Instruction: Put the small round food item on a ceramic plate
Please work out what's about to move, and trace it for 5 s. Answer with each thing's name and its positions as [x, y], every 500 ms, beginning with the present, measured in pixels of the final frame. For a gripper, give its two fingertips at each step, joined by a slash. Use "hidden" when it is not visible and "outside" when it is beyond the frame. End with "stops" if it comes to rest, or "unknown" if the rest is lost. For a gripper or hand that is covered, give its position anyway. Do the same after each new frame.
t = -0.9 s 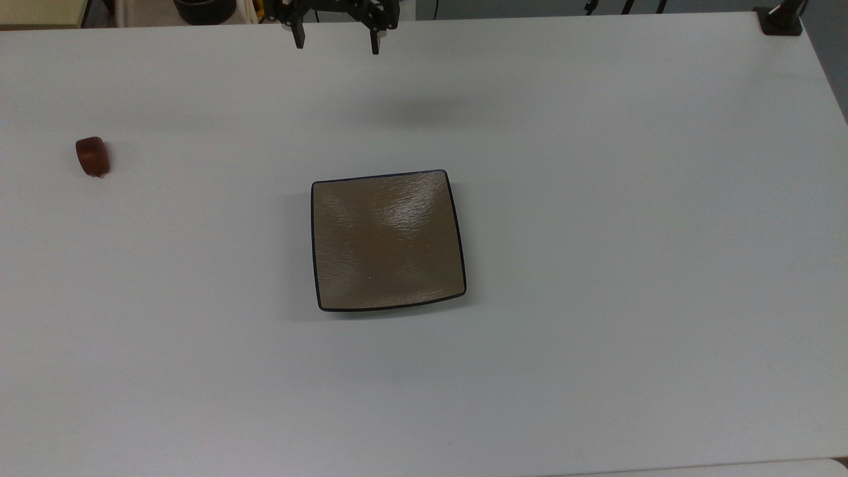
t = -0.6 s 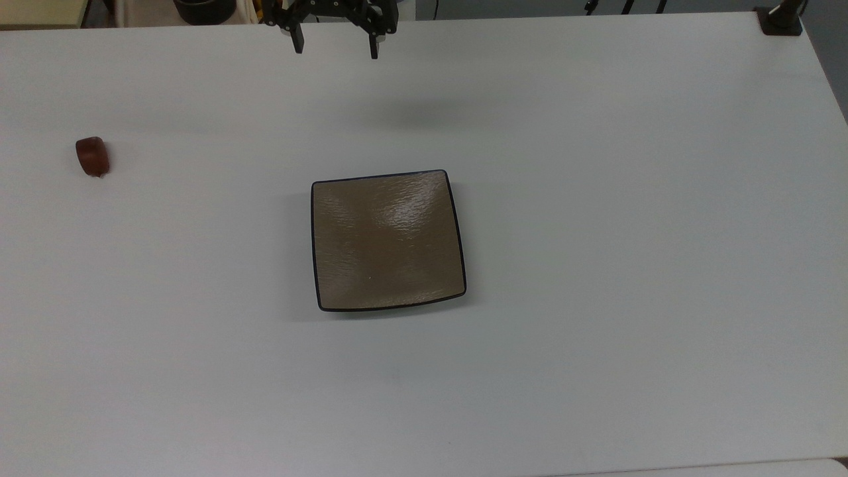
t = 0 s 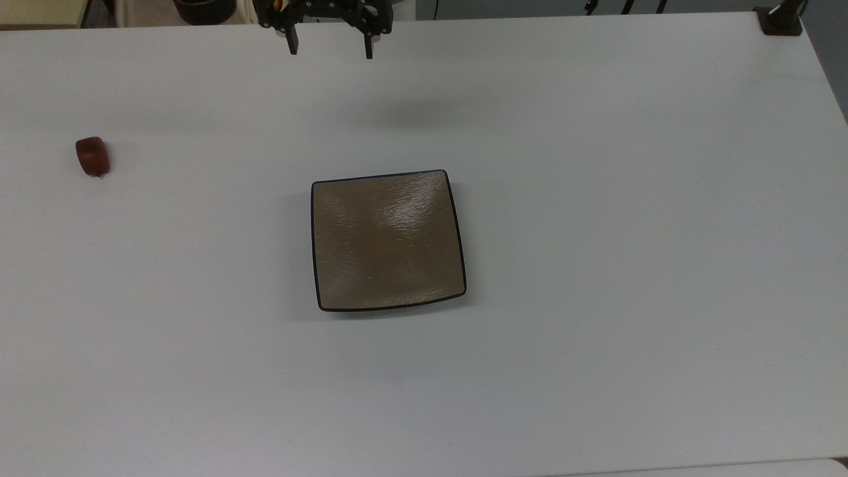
small reddish-brown food item: [93, 156] [93, 156] [93, 156] [93, 156] [93, 156] [93, 156] [92, 157] [111, 162] [177, 158] [287, 165] [363, 204]
black two-finger gripper: [294, 53]/[370, 58] [266, 58]/[341, 56] [187, 60]/[265, 58] [98, 68]/[177, 72] [54, 98]/[131, 104] [60, 133]/[126, 136] [75, 152]/[105, 154] [99, 156]/[122, 157] [169, 150]/[188, 153] [280, 154]/[299, 158] [356, 193]/[375, 197]

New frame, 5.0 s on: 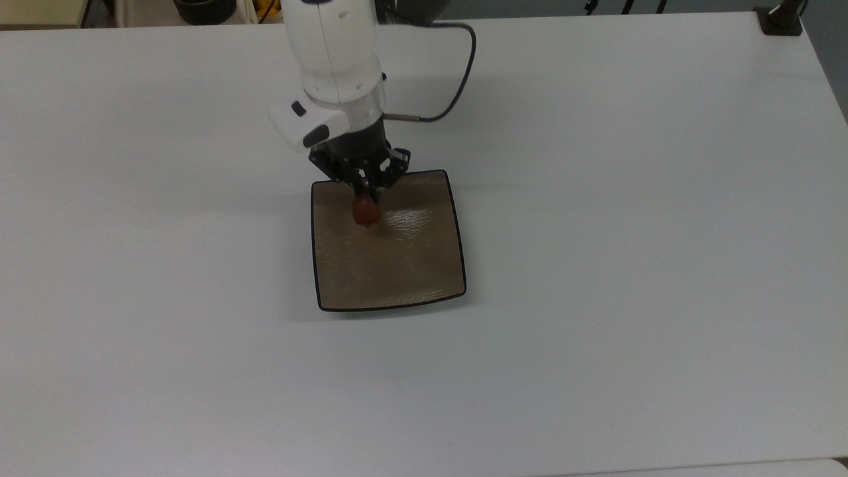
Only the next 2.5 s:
small reddish-brown food item: [366, 207] [379, 233] stops
black two-finger gripper: [358, 196]/[378, 200] [362, 219]/[412, 228] [347, 163]/[409, 168] [323, 103]/[393, 108] [303, 65]/[375, 72] [303, 68]/[375, 74]

